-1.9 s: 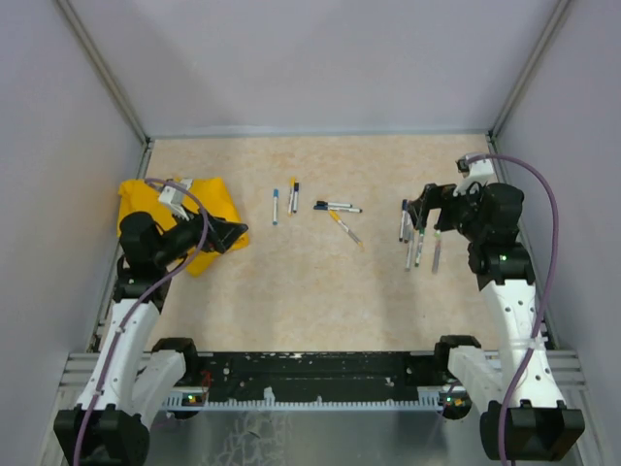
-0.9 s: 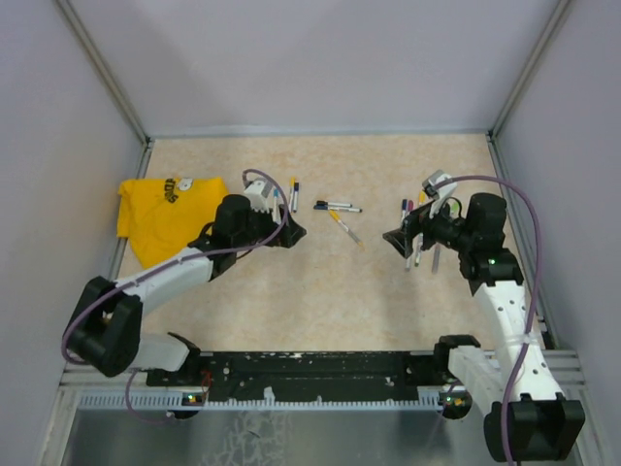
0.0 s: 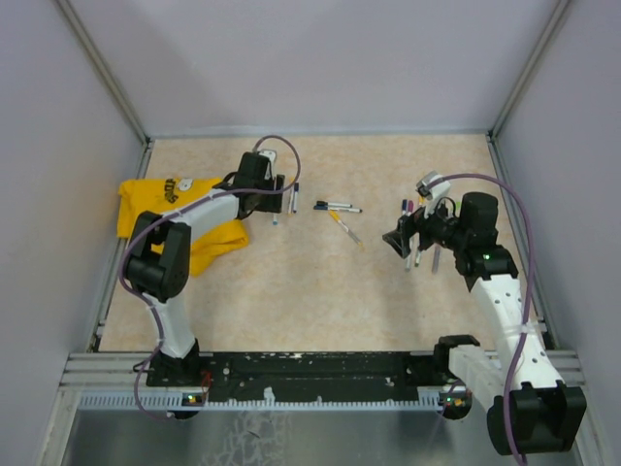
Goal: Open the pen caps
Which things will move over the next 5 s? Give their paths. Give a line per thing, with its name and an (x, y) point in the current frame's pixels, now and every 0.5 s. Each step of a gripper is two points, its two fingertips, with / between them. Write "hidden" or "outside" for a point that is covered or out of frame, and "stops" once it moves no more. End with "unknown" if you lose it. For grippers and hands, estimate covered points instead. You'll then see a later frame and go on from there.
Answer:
robot's left gripper: (258, 202)/(280, 205) (257, 205)/(280, 209) (257, 206)/(279, 209) (257, 208)/(279, 211) (257, 207)/(279, 210) (258, 206)/(280, 209) (259, 206)/(280, 209) (261, 204)/(280, 207) (266, 208)/(276, 209) stops

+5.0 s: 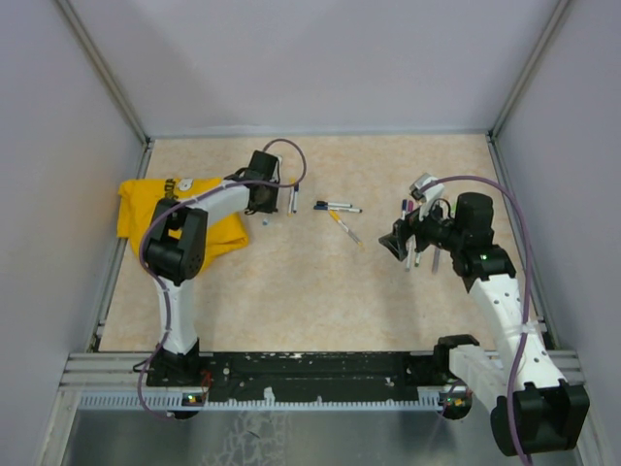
white pen with light blue end: (268, 208) (264, 221) (266, 241) (273, 257) (283, 261) (293, 265) (303, 264) (311, 265) (316, 263) (319, 262) (330, 256)
light blue pen cap: hidden hidden (271, 225) (276, 240) (287, 244) (297, 246) (306, 245) (314, 245) (318, 244) (321, 243) (331, 235)
robot's left gripper: (270, 210)/(270, 211) (266, 224)/(266, 224) (268, 242)/(268, 242) (273, 258)/(273, 258) (283, 265)/(283, 265) (294, 267)/(294, 267) (304, 266)/(304, 266) (312, 265)/(312, 265) (316, 266)/(316, 266) (320, 264)/(320, 264) (332, 257)/(332, 257)
robot's right gripper: (380, 238)/(405, 216) (372, 245)/(393, 223) (358, 258)/(372, 237) (350, 259)/(363, 239) (347, 263)/(360, 244) (346, 261)/(358, 243) (344, 261)/(357, 245) (344, 260)/(356, 246) (342, 261)/(354, 249) (340, 257)/(352, 248) (334, 265)/(344, 258)

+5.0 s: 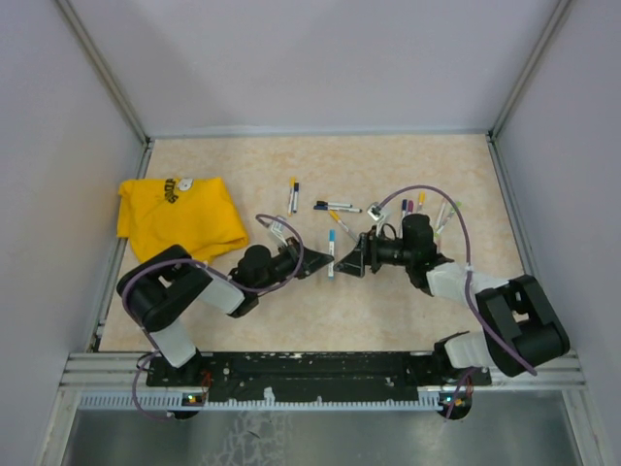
white pen with light blue end: (331, 255) (341, 251) (340, 248) (338, 245) (340, 249) (342, 253) (341, 254) (341, 255) stops
robot's left gripper: (332, 257)/(332, 257) (343, 253)/(343, 253) (337, 250)/(342, 250) (312, 244)/(325, 251) (290, 248)/(302, 256) (292, 250)/(300, 259) (296, 255)/(302, 262) (301, 250)/(309, 259) (303, 247)/(312, 255) (309, 244)/(317, 249) (326, 238)/(330, 239)
robot's right gripper: (334, 266)/(344, 259) (334, 265)/(338, 263) (335, 262)/(336, 261) (336, 258)/(337, 257) (342, 264)/(342, 262) (343, 266)/(344, 265) (343, 268)/(343, 267) (342, 268)/(343, 267) (342, 271)/(342, 270) stops

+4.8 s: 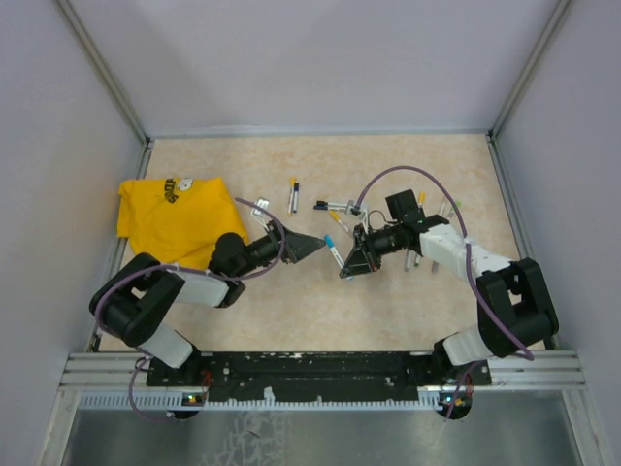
white pen with light blue end: (339, 258) (341, 261) (343, 263) (344, 263) (336, 268) (326, 280) (316, 290) (305, 297) (298, 298) stops
robot's left gripper: (318, 239)/(324, 241) (333, 241)/(335, 241) (337, 243)/(338, 243) (338, 241)/(338, 241) (327, 233)/(327, 233) (271, 195)/(271, 195) (257, 239)/(257, 239) (261, 251)/(261, 251) (270, 257)/(270, 257) (273, 261)/(274, 261) (273, 262)/(273, 262)
robot's right gripper: (340, 274)/(340, 272) (340, 275)/(340, 274) (337, 275)/(338, 270) (332, 268)/(334, 264) (327, 263)/(328, 262) (321, 282)/(321, 281) (309, 293)/(310, 292) (299, 298)/(300, 297) (291, 307)/(293, 305) (291, 301)/(293, 300) (291, 297)/(293, 296)

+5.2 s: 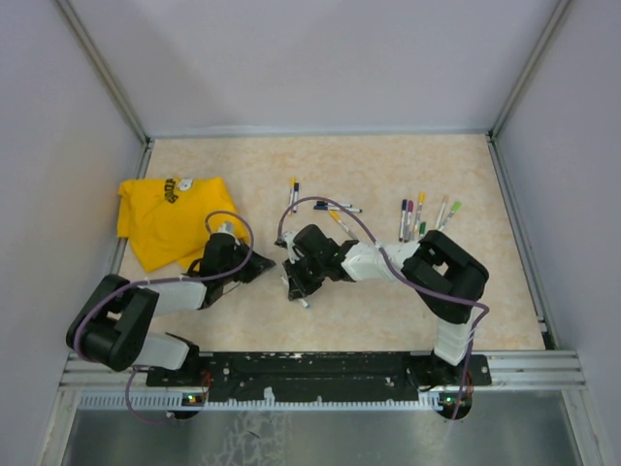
robot's left gripper: (273, 264)/(273, 263) (269, 253)/(270, 252) (265, 255)/(270, 251) (261, 255)/(271, 248) (254, 255)/(270, 244) (248, 245)/(271, 233) (250, 239)/(272, 233) (266, 237)/(285, 236) (284, 237)/(303, 238) (283, 222)/(307, 223) (282, 195)/(290, 195)
robot's right gripper: (291, 296)/(293, 295) (291, 291)/(293, 289) (294, 287)/(296, 285) (293, 286)/(298, 282) (295, 290)/(305, 279) (301, 274)/(313, 257) (328, 251)/(339, 234) (343, 239)/(353, 219) (346, 245)/(356, 223) (352, 240)/(366, 219) (356, 237)/(370, 217)

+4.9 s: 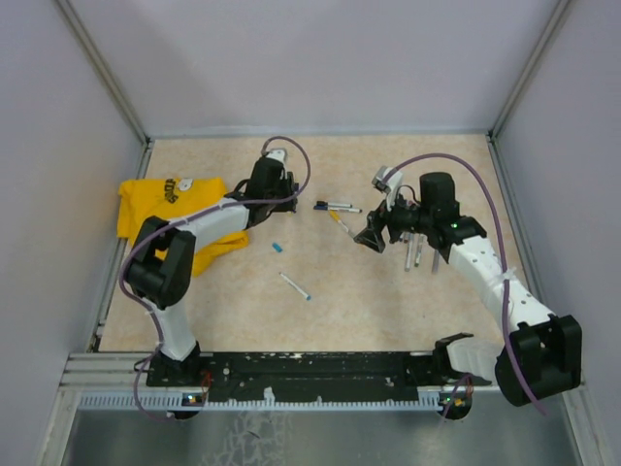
white pen with yellow cap: (291, 196) (291, 196) (291, 196) (288, 196) (285, 196) (284, 196) (274, 202) (276, 204) (298, 219) (313, 231) (326, 235)
robot's left gripper: (284, 200)/(294, 200) (282, 188)/(290, 189) (284, 197)/(291, 198) (284, 200)/(290, 200) (280, 200)/(283, 201) (279, 200)/(283, 201) (272, 206)/(272, 206) (272, 201)/(272, 201) (296, 228)/(296, 228) (313, 245)/(313, 245) (327, 244)/(327, 244)
robot's right gripper: (356, 237)/(370, 217) (356, 237)/(370, 217) (356, 237)/(370, 217) (357, 236)/(371, 217) (356, 237)/(370, 217) (356, 237)/(370, 217) (354, 240)/(366, 221) (349, 245)/(359, 227) (347, 246)/(354, 229) (346, 253)/(351, 237) (332, 260)/(336, 243)

